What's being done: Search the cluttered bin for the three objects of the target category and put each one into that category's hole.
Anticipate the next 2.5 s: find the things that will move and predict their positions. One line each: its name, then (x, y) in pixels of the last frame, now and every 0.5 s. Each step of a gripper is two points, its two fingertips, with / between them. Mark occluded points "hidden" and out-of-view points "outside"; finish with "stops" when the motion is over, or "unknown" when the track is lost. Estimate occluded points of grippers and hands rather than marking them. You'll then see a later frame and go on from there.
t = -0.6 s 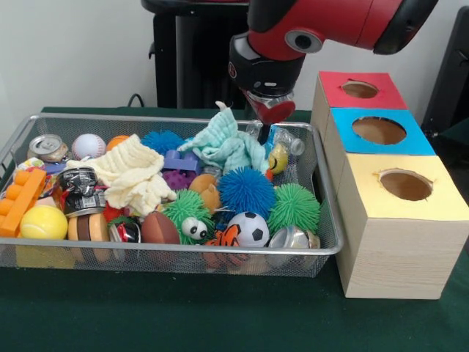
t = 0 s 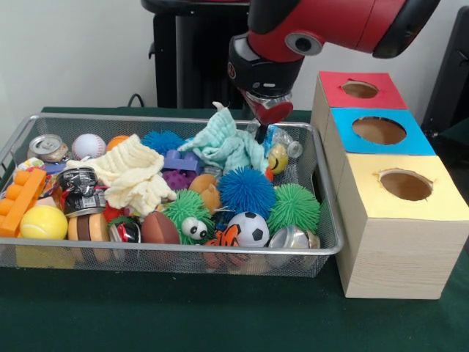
clear plastic bottle with blue label: (273, 139) (291, 159) (288, 165) (295, 166) (300, 171) (301, 175)
gripper: (248, 120)/(259, 137) (250, 122)/(260, 138) (256, 131)/(264, 147) (267, 136)/(274, 151) (278, 137)/(286, 152) (286, 143)/(293, 158)

